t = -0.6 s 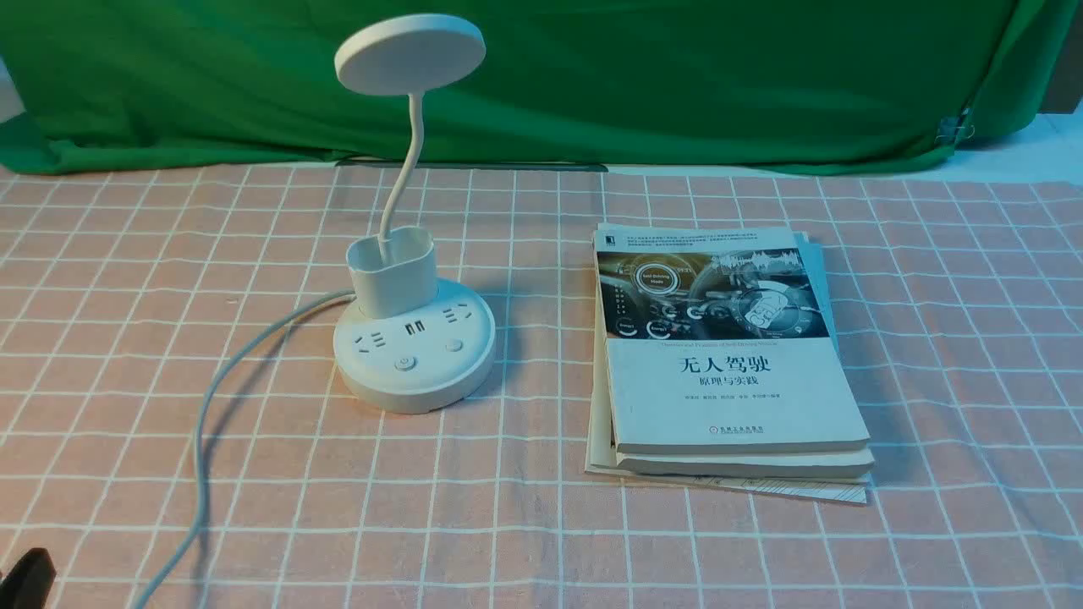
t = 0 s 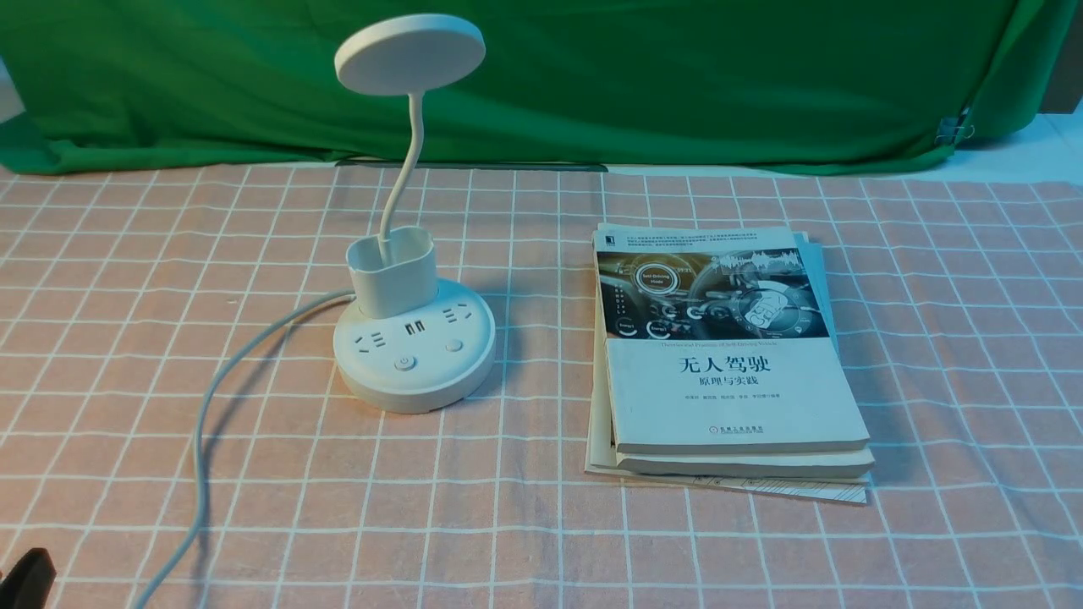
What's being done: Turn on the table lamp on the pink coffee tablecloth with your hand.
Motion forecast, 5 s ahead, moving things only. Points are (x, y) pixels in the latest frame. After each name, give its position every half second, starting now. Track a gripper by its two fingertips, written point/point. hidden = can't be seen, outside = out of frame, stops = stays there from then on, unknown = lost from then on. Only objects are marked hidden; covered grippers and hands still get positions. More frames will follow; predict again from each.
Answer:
robot's left gripper: outside/(40, 568) outside/(40, 568) outside/(1, 509) outside outside (274, 406)/(276, 405) (427, 329)/(427, 329) (458, 348)/(459, 348) (462, 342)/(462, 342) (464, 329)/(464, 329) (471, 336)/(472, 336)

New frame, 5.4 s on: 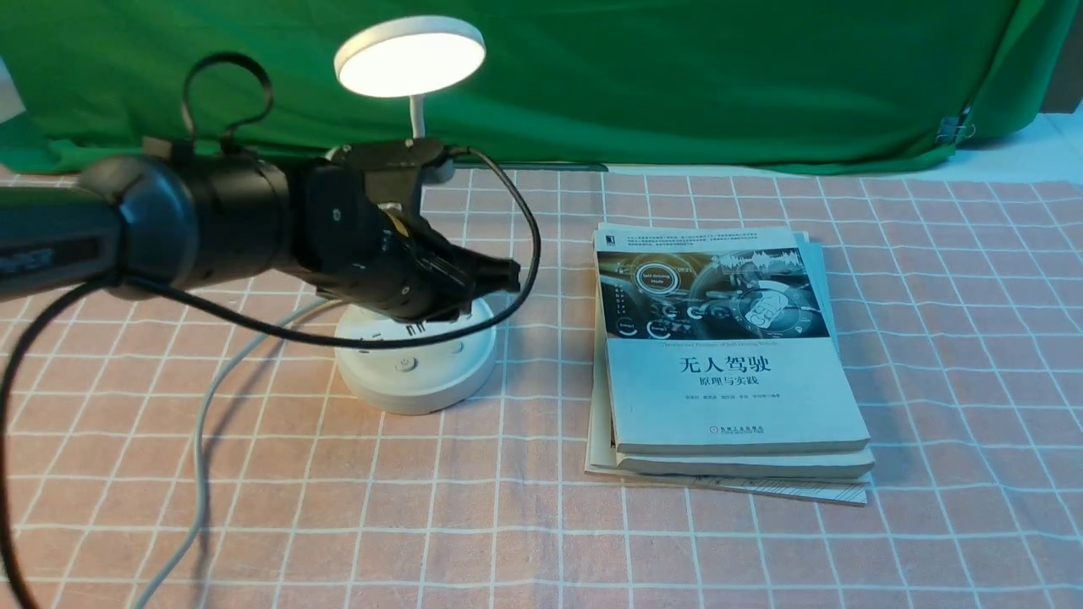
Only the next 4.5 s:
robot's left gripper: (467, 306)/(468, 306) (354, 376)/(355, 376) (135, 388)/(136, 389) (45, 388)/(46, 389) outside outside (36, 562)/(37, 562) stops

